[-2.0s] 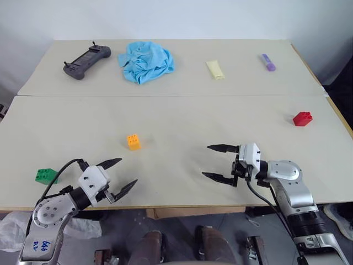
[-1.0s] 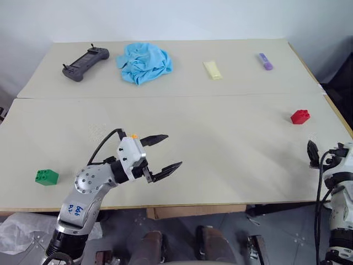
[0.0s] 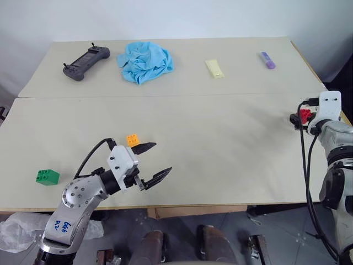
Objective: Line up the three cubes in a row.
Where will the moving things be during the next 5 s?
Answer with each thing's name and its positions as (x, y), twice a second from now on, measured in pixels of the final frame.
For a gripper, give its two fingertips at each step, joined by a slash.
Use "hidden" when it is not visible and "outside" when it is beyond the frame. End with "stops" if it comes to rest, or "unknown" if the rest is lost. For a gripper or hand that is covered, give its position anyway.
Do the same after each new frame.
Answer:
red cube: (302, 118) (296, 112) (211, 144) (200, 149) stops
green cube: (47, 177) (47, 177) (47, 177) (47, 177) (47, 177) (47, 177) (47, 177) (48, 177) (53, 175) (131, 130) (176, 146)
left gripper: (157, 144)/(172, 167) (157, 141)/(173, 165) (133, 151)/(148, 174) (139, 153)/(154, 177) (124, 150)/(144, 171) (35, 195)/(70, 192) (0, 212)/(31, 205) (21, 193)/(44, 187) (42, 176)/(58, 172) (127, 122)/(136, 137) (176, 139)/(179, 151)
right gripper: (313, 114)/(291, 116) (302, 108)/(290, 113) (212, 136)/(212, 149) (200, 141)/(200, 153) (196, 136)/(199, 160) (175, 135)/(180, 166) (180, 141)/(184, 172) (181, 142)/(185, 173) (186, 145)/(191, 176) (224, 135)/(223, 163) (230, 136)/(223, 165)

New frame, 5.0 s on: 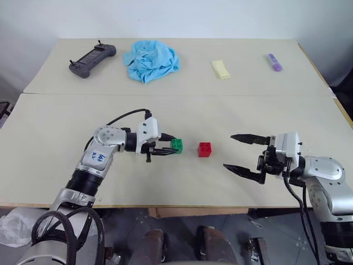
orange cube: hidden hidden hidden hidden (134, 142) (134, 142) (138, 141) (142, 140) (134, 150) (150, 149) (155, 150)
left gripper: (176, 139)/(179, 151) (179, 142)/(180, 154) (176, 136)/(178, 160) (141, 142)/(151, 160) (96, 157)/(118, 166) (114, 147)/(139, 150) (129, 141)/(157, 142) (134, 139)/(149, 139) (130, 145)/(141, 155) (148, 142)/(154, 158) (153, 144)/(158, 158)
right gripper: (230, 136)/(223, 165) (233, 144)/(224, 172) (231, 145)/(222, 172) (219, 139)/(212, 167) (207, 133)/(202, 162) (204, 132)/(200, 162) (207, 139)/(202, 166) (207, 139)/(203, 166) (215, 143)/(210, 171) (225, 150)/(220, 177) (230, 156)/(222, 183)

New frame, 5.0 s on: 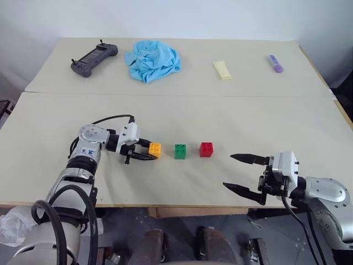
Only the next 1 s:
left gripper: (153, 144)/(158, 158) (152, 138)/(152, 158) (124, 123)/(128, 149)
right gripper: (230, 156)/(222, 183) (227, 149)/(221, 177) (228, 130)/(228, 160)

